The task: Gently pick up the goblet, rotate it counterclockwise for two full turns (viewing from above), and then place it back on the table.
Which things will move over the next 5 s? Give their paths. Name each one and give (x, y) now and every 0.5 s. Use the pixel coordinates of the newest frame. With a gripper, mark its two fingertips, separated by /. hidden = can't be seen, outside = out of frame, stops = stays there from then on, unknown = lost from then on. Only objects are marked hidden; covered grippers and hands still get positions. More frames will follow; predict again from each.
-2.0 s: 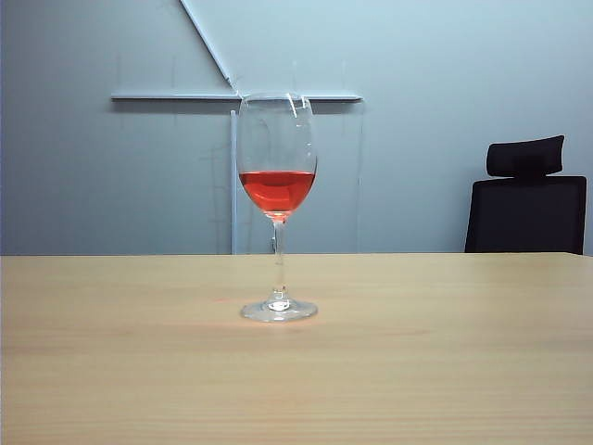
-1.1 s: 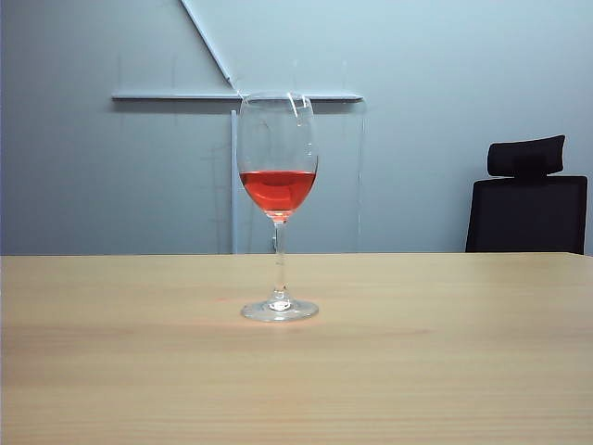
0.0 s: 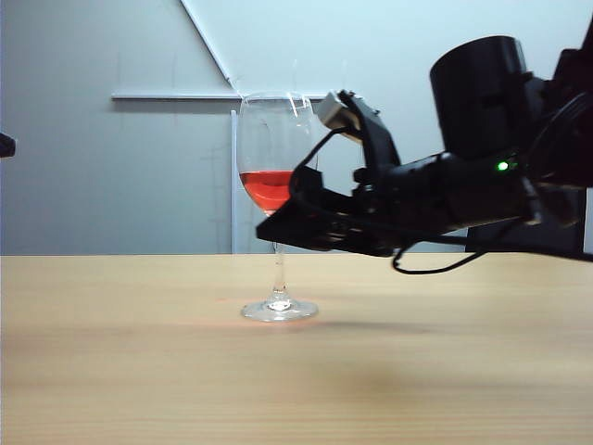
goblet with red liquid: (278, 199) (278, 199) (278, 199) (274, 199) (274, 199) (277, 196) (281, 190) (304, 155) (322, 136) (308, 114) (282, 99)
robot's right gripper: (259, 232)/(307, 238) (250, 233)/(292, 236) (246, 244)/(289, 244) (246, 235)/(277, 235) (254, 237)/(269, 237) (259, 237)/(264, 237) (261, 232)/(263, 232) (279, 187)/(281, 189) (305, 174)/(308, 175) (293, 147)/(296, 147) (289, 146)/(292, 145)

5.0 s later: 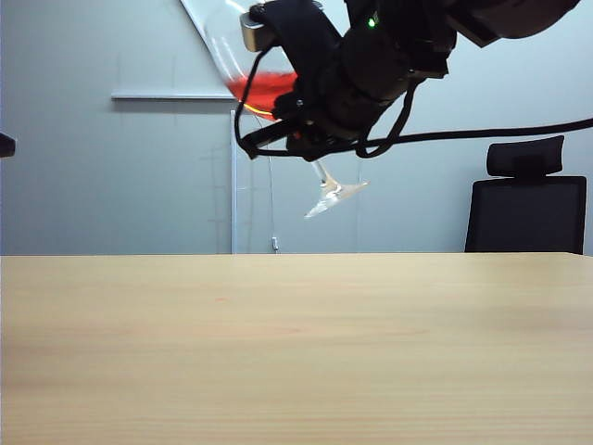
goblet with red liquid: (280, 98) (291, 95) (333, 101) (356, 137) (342, 148) (327, 153) (311, 143) (298, 113) (296, 127) (280, 190) (267, 193)
robot's right gripper: (292, 146)/(294, 145) (280, 145)/(283, 145) (313, 145)/(317, 146) (350, 176)/(352, 178) (328, 188)/(331, 189) (324, 196)/(327, 196) (309, 195)/(312, 195) (282, 151)/(285, 152) (272, 198)/(275, 198) (264, 234)/(266, 234) (252, 234)/(255, 234)

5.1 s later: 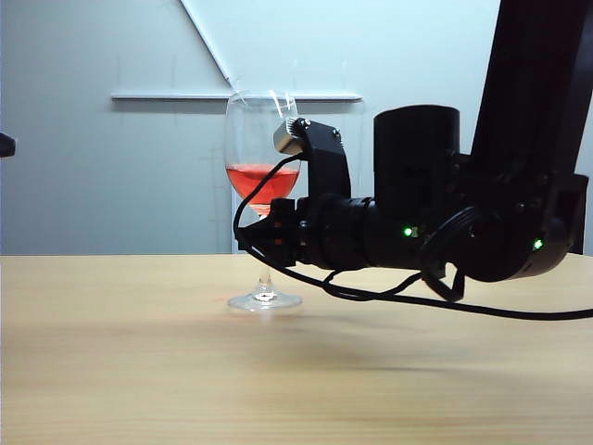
robot's left gripper: (6, 146)/(6, 146) (6, 146)/(6, 146) (6, 146)/(6, 146) (6, 146)/(6, 146) (6, 146)/(6, 146) outside outside stops
robot's right gripper: (249, 233)/(252, 233) (248, 236)/(251, 236) (248, 238)/(250, 238) (245, 236)/(252, 236) (253, 259)/(269, 258) (290, 179)/(312, 182) (371, 119)/(371, 119) (380, 107)/(380, 107) (397, 105)/(397, 105) (518, 137)/(518, 137) outside

